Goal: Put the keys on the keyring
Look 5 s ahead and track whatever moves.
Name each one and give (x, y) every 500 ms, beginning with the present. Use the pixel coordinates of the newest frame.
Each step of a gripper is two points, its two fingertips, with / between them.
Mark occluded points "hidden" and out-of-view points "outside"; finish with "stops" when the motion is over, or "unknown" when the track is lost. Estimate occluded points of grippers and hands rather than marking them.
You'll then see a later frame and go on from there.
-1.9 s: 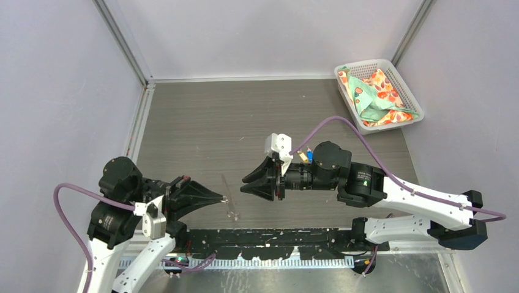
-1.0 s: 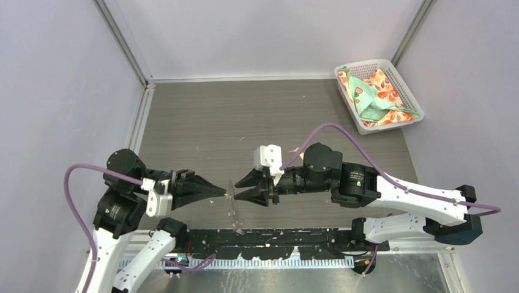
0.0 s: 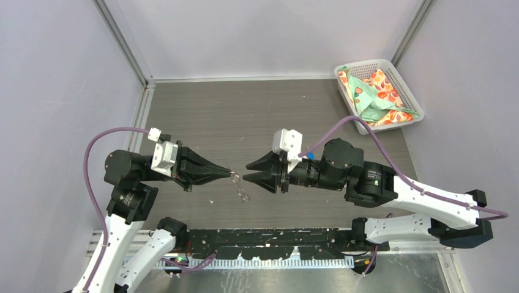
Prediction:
metal plate with keyrings: (239, 185) (239, 180) (239, 175) (240, 173) (240, 173) (237, 174) (235, 174) (232, 186) (234, 197) (243, 192) (247, 192)
robot's left gripper: (231, 170)/(231, 171) (230, 162)/(230, 163) (229, 159)/(229, 160) (231, 158)/(231, 158) (233, 159)/(233, 159) (232, 159)/(232, 159) (232, 160)/(232, 160) (232, 176)/(232, 177) (232, 177)/(232, 177) (233, 170)/(232, 180) (234, 167)/(232, 183)
robot's right gripper: (243, 176)/(245, 167) (231, 175)/(232, 172) (239, 164)/(239, 164) (242, 165)/(242, 165) (236, 168)/(236, 168) (236, 170)/(237, 167) (246, 170)/(250, 159) (234, 182)/(236, 172) (233, 179)/(233, 178) (238, 174)/(238, 174) (243, 173)/(243, 173)

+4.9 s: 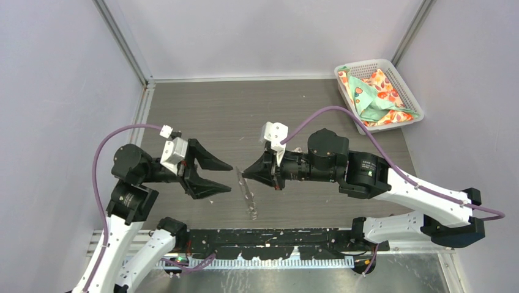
metal plate with keyrings: (247, 193) (248, 185) (236, 185) (241, 187) (236, 190) (243, 195) (238, 194) (238, 196) (240, 201) (236, 205) (233, 200)
robot's left gripper: (233, 168)/(231, 185) (238, 174)/(236, 182) (236, 181)/(235, 186) (235, 186)/(235, 186) (229, 189)/(228, 195) (222, 179)/(222, 200) (229, 172)/(229, 184) (229, 181)/(228, 191) (229, 184)/(227, 192) stops
robot's right gripper: (243, 173)/(243, 173) (242, 173)/(242, 173) (235, 175)/(235, 175) (233, 176)/(233, 176) (236, 172)/(236, 172) (236, 171)/(236, 171) (235, 180)/(235, 180) (232, 181)/(232, 181) (233, 185)/(233, 185) stops

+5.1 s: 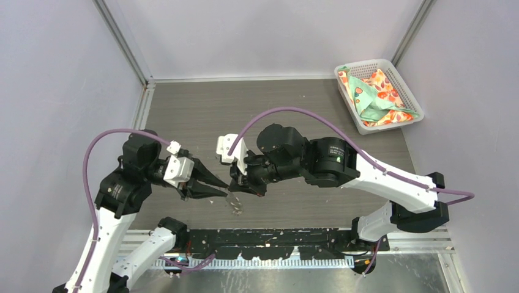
metal plate with keyrings: (232, 197) (228, 199) (237, 209) (234, 203) (230, 198) (236, 194) (244, 187) (239, 186) (241, 189) (242, 199) (241, 194)
robot's left gripper: (230, 187)/(228, 193) (228, 191)/(228, 192) (226, 196)/(226, 197) (223, 198)/(223, 198) (226, 192)/(225, 193) (235, 173)/(235, 174) (238, 167)/(238, 168) (238, 179)/(238, 179) stops
robot's right gripper: (230, 188)/(230, 188) (227, 191)/(228, 183) (256, 179)/(259, 166) (252, 186)/(253, 174) (246, 193)/(246, 180) (252, 177)/(256, 163) (288, 139)/(302, 135) (304, 151)/(314, 151) (301, 150)/(309, 150) (298, 148)/(303, 149) (297, 150)/(302, 150)

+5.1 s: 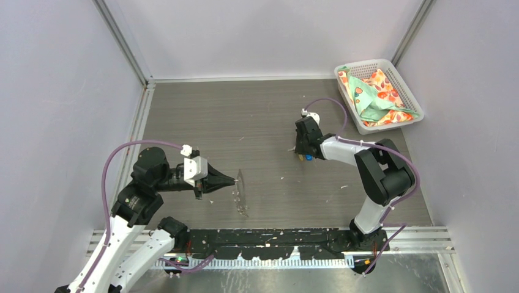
key with yellow tag: (299, 155) (294, 155) (284, 161) (269, 184) (271, 188) (273, 192) (275, 192) (274, 192) hidden hidden (274, 188)
robot's right gripper: (297, 149)/(300, 150) (296, 150)/(296, 150) (286, 155)/(286, 155) (268, 178)/(268, 178) (273, 187)/(273, 187) (269, 188)/(272, 185) (269, 181)/(281, 173) (274, 192)/(281, 183) (272, 197)/(275, 189) (272, 191)/(275, 185) (272, 188)/(272, 188)

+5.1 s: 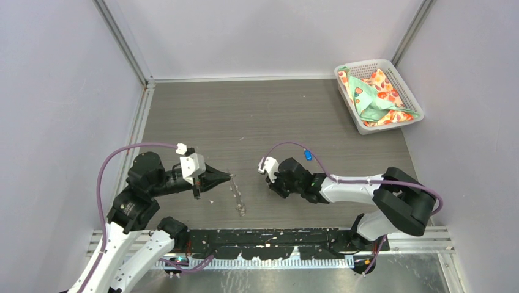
key with yellow tag: (274, 188) (273, 188) (272, 187) (272, 185) (272, 185) (274, 185) (270, 183) (262, 181) (250, 184) hidden (260, 217)
robot's right gripper: (272, 187)/(272, 187) (271, 187)/(275, 179) (271, 187)/(274, 181) (270, 185)/(274, 178) (270, 181)/(272, 179) (271, 179)/(271, 179) (269, 173)/(269, 173) (261, 174)/(261, 174) (251, 172)/(251, 172) (261, 191)/(261, 191) (262, 195)/(264, 193)

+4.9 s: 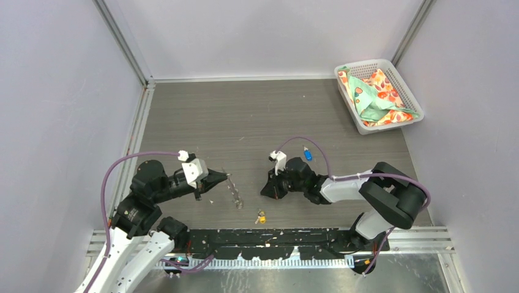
key with yellow tag: (260, 217) (261, 217) (261, 218) (261, 217) (261, 214) (258, 205) (249, 201) (241, 194) (235, 188) (235, 185) (234, 182)
robot's right gripper: (261, 193)/(262, 192) (260, 213)/(266, 204) (260, 215)/(266, 206) (259, 210)/(263, 205) (261, 207)/(261, 207) (260, 202)/(260, 202) (249, 194)/(249, 194) (238, 183)/(238, 183) (235, 181)/(235, 181) (234, 176)/(234, 176) (235, 174)/(235, 174)

